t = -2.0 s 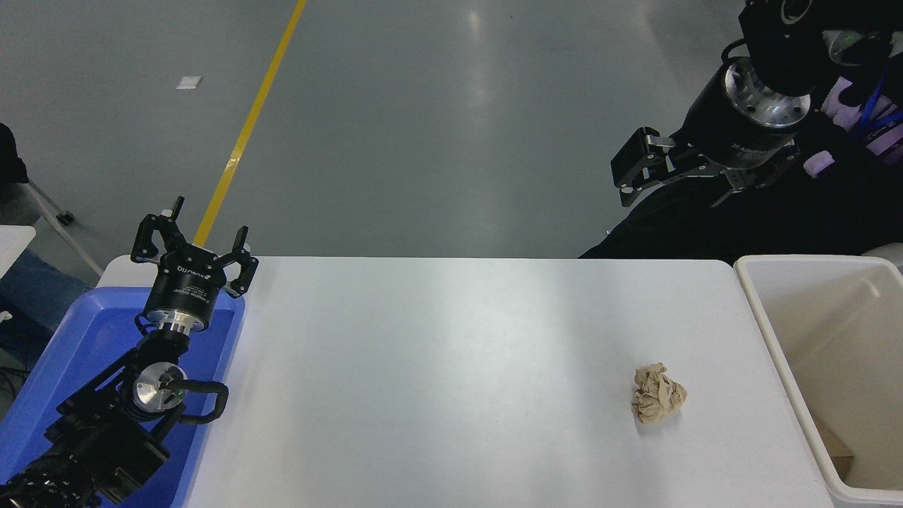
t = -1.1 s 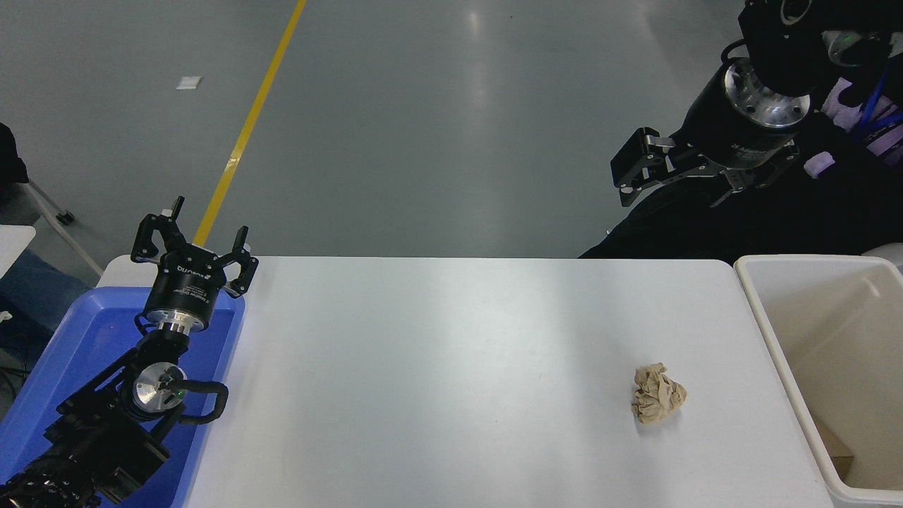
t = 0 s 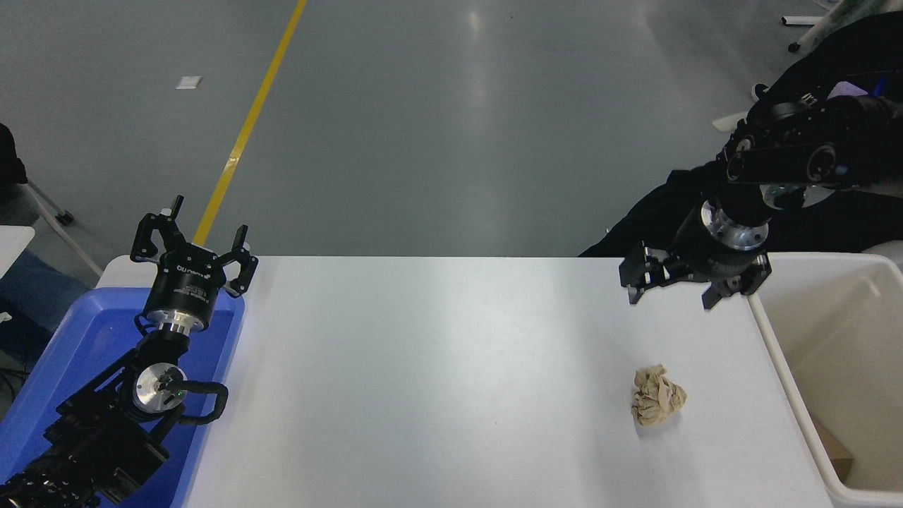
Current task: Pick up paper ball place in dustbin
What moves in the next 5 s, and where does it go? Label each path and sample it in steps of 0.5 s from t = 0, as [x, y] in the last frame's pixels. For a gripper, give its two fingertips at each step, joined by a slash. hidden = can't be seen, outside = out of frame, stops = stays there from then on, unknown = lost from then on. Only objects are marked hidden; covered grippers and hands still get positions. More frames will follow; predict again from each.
robot's right gripper: [636, 295]/[704, 300] [635, 339]/[695, 345] [642, 364]/[701, 372] [635, 368]/[693, 379] [635, 377]/[692, 388] [635, 382]/[687, 393] [635, 385]/[678, 394] [638, 385]/[671, 393] [642, 386]/[667, 391] [646, 388]/[659, 391] [653, 391]/[653, 391]

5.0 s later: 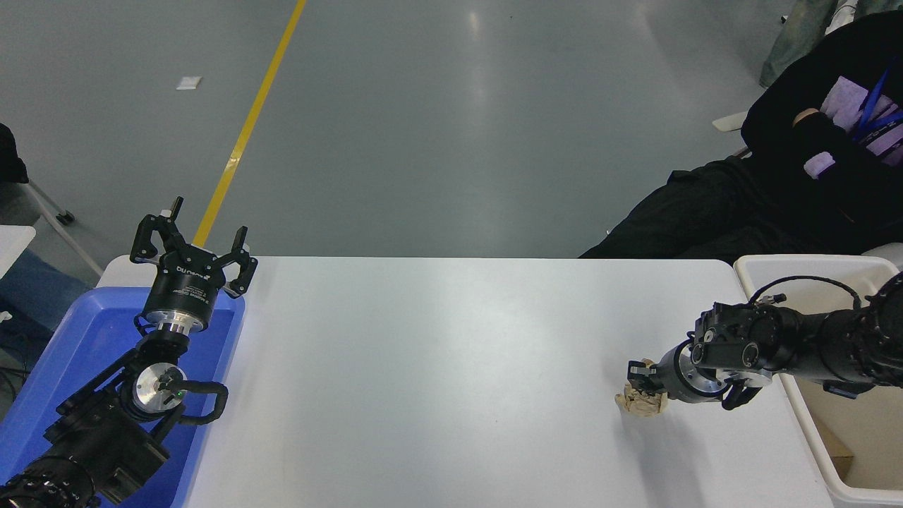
crumpled brown paper ball: [643, 392] [645, 392] [653, 390] [668, 375] [687, 301] [703, 216] [785, 222] [878, 308] [883, 323] [885, 334] [886, 337]
robot's right gripper: [653, 391]/[653, 391] [654, 390]/[654, 390] [656, 387]/[656, 387] [679, 383]/[679, 383] [685, 260]/[685, 260] [692, 183]/[692, 183] [791, 206]/[791, 206] [899, 307]/[899, 307] outside outside [892, 327]/outside

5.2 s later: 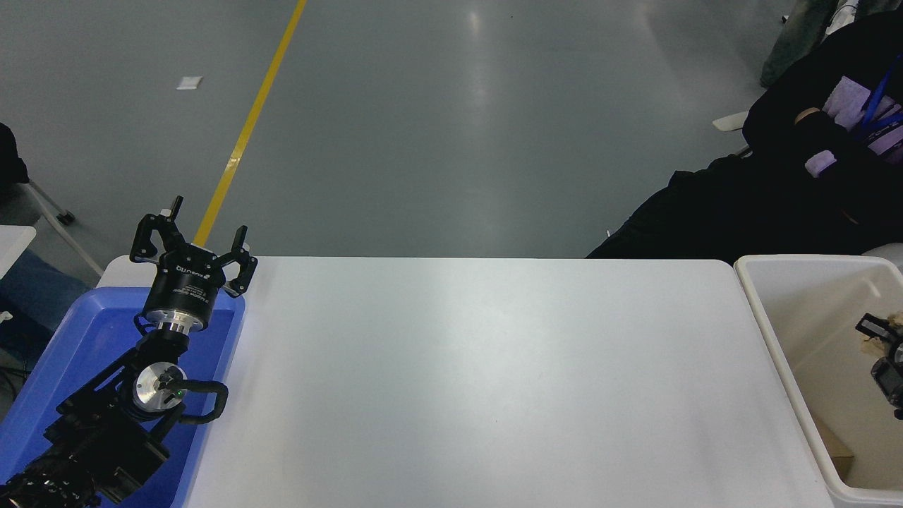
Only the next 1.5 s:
robot's right gripper: [888, 321]/outside [880, 315]/outside [884, 314]/outside [804, 292]/[875, 321]

